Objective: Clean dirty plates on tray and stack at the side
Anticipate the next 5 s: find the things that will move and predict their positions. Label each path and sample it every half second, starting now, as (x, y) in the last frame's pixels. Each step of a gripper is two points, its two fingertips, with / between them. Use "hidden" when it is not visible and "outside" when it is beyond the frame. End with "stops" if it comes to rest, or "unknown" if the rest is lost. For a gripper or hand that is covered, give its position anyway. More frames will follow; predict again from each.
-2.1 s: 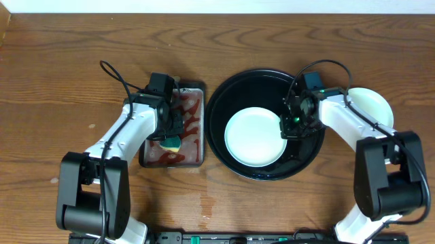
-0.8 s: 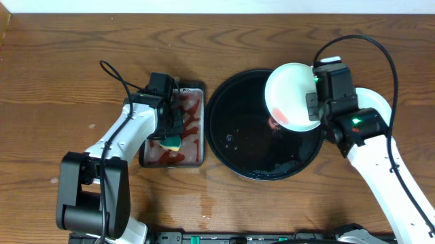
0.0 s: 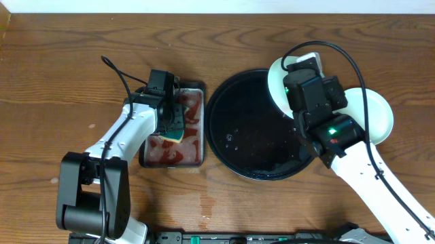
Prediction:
pale green plate: (296, 89) (298, 83) (298, 74) (301, 65) (310, 56) (308, 62) (303, 85) (330, 92) (367, 109) (376, 112) (376, 111)
robot's right gripper: (326, 80)/(326, 80) (326, 77)/(326, 77) (327, 75)/(327, 75) (325, 54)/(325, 54) (327, 40)/(327, 40) (327, 40)/(327, 40) (329, 86)/(329, 86) (350, 104)/(350, 104) (395, 133)/(395, 133) stops

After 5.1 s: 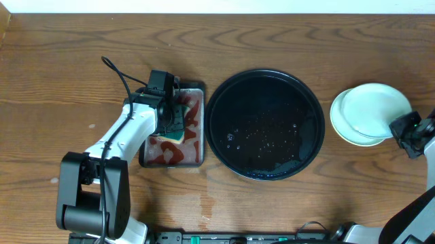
pale green plate: (377, 110) (362, 116) stops
robot's left gripper: (164, 125)/(181, 123) (164, 125)/(181, 124) (147, 123)/(172, 119) (139, 139)/(165, 132) (125, 150)/(157, 143) stops
robot's right gripper: (397, 131)/(399, 134) (388, 119)/(398, 135) (313, 109)/(343, 113) (309, 123)/(342, 122) (326, 141)/(366, 140) (323, 165)/(361, 165) (322, 173)/(359, 174) (325, 144)/(365, 142) (323, 135)/(363, 131) (319, 136)/(357, 133) (315, 140)/(352, 137)

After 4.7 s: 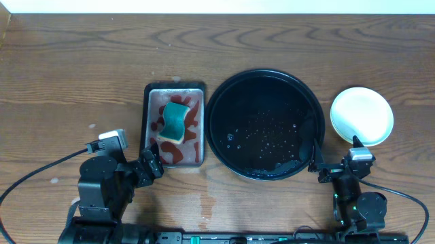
robot's left gripper: (124, 150)/(156, 144) (124, 150)/(157, 144) (124, 150)/(157, 144) (121, 156)/(153, 149) (119, 162)/(149, 153) (115, 139)/(146, 134) (116, 140)/(150, 138) stops

